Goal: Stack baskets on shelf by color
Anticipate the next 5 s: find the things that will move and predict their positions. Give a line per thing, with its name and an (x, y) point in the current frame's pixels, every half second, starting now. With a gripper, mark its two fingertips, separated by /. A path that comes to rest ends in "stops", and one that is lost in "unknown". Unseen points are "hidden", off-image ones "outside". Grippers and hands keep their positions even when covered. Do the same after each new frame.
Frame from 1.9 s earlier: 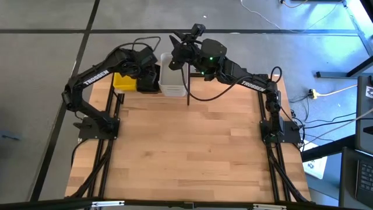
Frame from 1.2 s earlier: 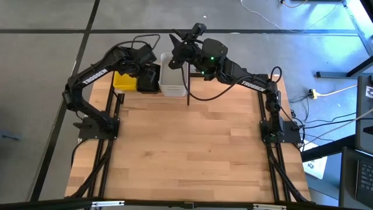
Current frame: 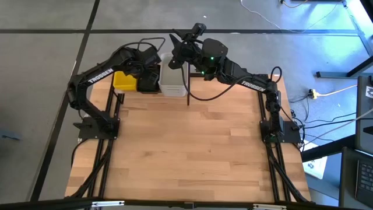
robot's left gripper: (141, 74)/(141, 74) (140, 72)/(140, 72) (124, 71)/(124, 71) (103, 77)/(103, 77) (96, 87)/(96, 87) (92, 94)/(92, 94) (88, 94)/(88, 94) (95, 93)/(95, 93) (114, 93)/(114, 93) (136, 97)/(136, 97) (144, 105)/(144, 105)
robot's right gripper: (170, 34)/(173, 29) (175, 30)/(178, 26) (198, 34)/(198, 33) (213, 79)/(213, 79) (220, 94)/(220, 94) (233, 94)/(233, 94) (249, 96)/(249, 96) (264, 98)/(264, 98) (266, 98)/(266, 98) (253, 103)/(253, 103) (241, 112)/(241, 112)

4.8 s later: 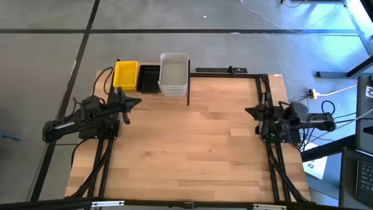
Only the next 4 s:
robot's left gripper: (142, 100)/(142, 100) (148, 111)/(148, 111) (147, 107)/(147, 107) stops
robot's right gripper: (245, 109)/(245, 109) (239, 113)/(239, 113) stops

